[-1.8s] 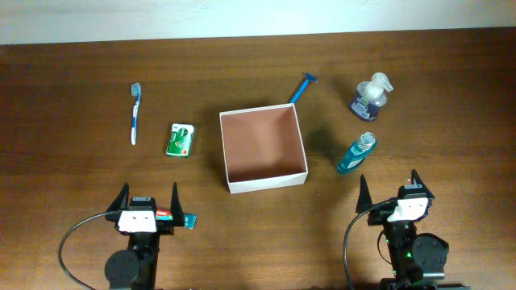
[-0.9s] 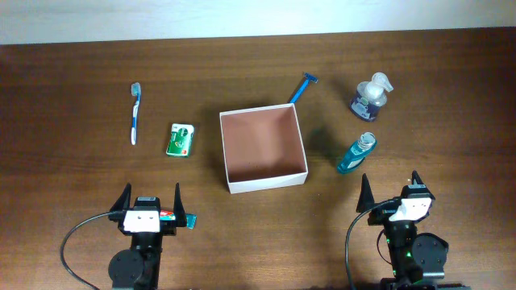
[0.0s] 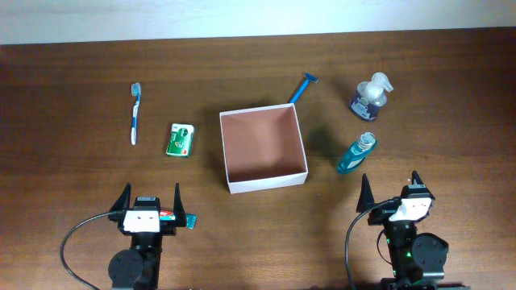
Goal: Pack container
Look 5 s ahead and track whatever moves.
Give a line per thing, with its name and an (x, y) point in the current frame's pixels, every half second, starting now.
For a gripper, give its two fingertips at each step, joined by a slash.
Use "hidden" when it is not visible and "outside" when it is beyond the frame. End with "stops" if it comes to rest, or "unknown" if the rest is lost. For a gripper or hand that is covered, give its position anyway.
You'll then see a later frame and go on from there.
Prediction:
robot's right gripper: (367, 176)/(409, 174) (367, 176)/(409, 174) (365, 176)/(407, 174) (358, 176)/(390, 175) (354, 178)/(385, 175) (371, 170)/(412, 167) (367, 141)/(410, 141) (366, 148)/(409, 146) (350, 152)/(380, 146) (352, 141)/(377, 136) (355, 140)/(369, 137)

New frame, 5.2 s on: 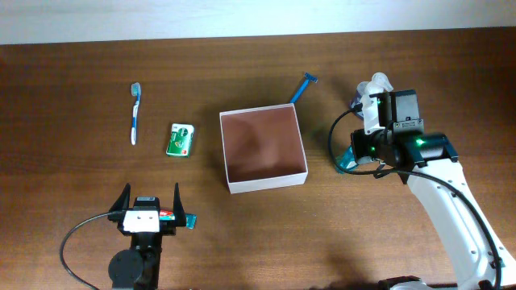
teal mouthwash bottle: (356, 154) (358, 150) (362, 127) (311, 104) (273, 115) stops
robot's right gripper: (357, 140)/(367, 138) (359, 137)/(366, 135) (360, 112)/(367, 111) (312, 92)/(320, 91) (270, 104)/(277, 102) (274, 101)/(282, 100) (275, 105)/(282, 105) (272, 111)/(279, 111) (275, 107)/(282, 107) (274, 106)/(281, 107) (271, 104)/(280, 104)

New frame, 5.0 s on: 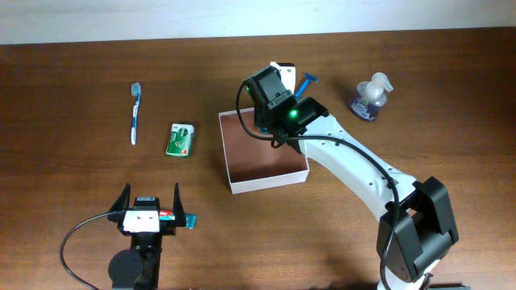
robot's right gripper: (271, 104)/(280, 104) (261, 106)/(290, 106) (282, 110)/(315, 108) (319, 139)/(319, 139) (314, 155)/(314, 155) (299, 162)/(299, 162) (292, 170)/(292, 170) (284, 172)/(284, 172) (279, 175)/(279, 175) (276, 177)/(276, 176) (270, 168)/(270, 168)

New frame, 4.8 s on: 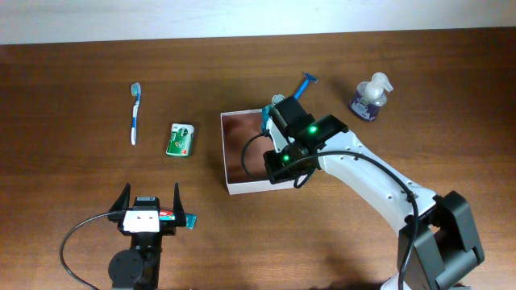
robot's right gripper: (272, 175)/(272, 175) (286, 166)/(286, 166) (294, 169)/(294, 169) (297, 172)/(297, 172) (297, 173)/(297, 173) (292, 167)/(293, 167) (283, 155)/(300, 151) (342, 133)/(371, 133) (364, 124)/(401, 130) (365, 93)/(407, 99) (366, 71)/(408, 70)

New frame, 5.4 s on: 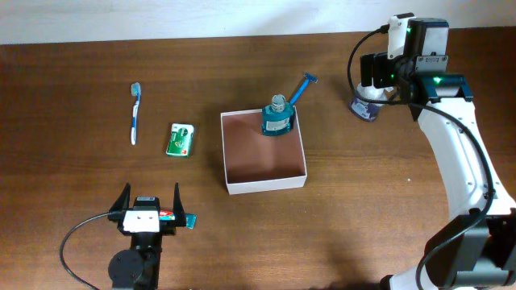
purple soap pump bottle: (370, 98) (370, 98) (370, 98) (370, 98) (370, 98) (370, 98) (366, 102) (366, 106) (356, 101) (332, 108) (306, 119)
robot's right gripper: (365, 63)/(407, 56) (362, 74)/(395, 67) (371, 83)/(397, 78) (370, 84)/(391, 79) (370, 82)/(390, 78) (368, 85)/(384, 81) (374, 82)/(380, 81) (375, 86)/(381, 85) (367, 78)/(373, 76) (343, 83)/(350, 80) (308, 103)/(314, 98)

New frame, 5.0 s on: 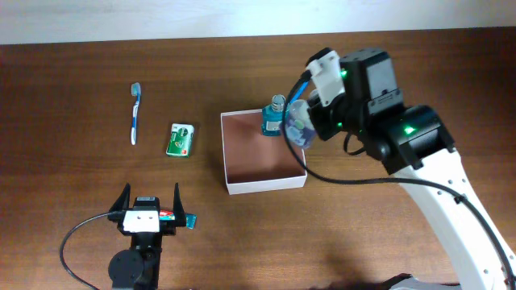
purple soap pump bottle: (306, 119) (285, 132) (268, 143) (272, 141) (281, 137) (288, 137) (287, 135) (284, 133) (286, 139) (277, 143) (264, 145)
robot's right gripper: (308, 103)/(314, 98) (273, 118)/(280, 112) (264, 125)/(270, 118) (271, 124)/(277, 119) (285, 115)/(292, 112) (290, 117)/(297, 114) (291, 113)/(298, 111) (285, 111)/(292, 109) (286, 118)/(292, 116) (286, 123)/(292, 121) (268, 126)/(275, 124)

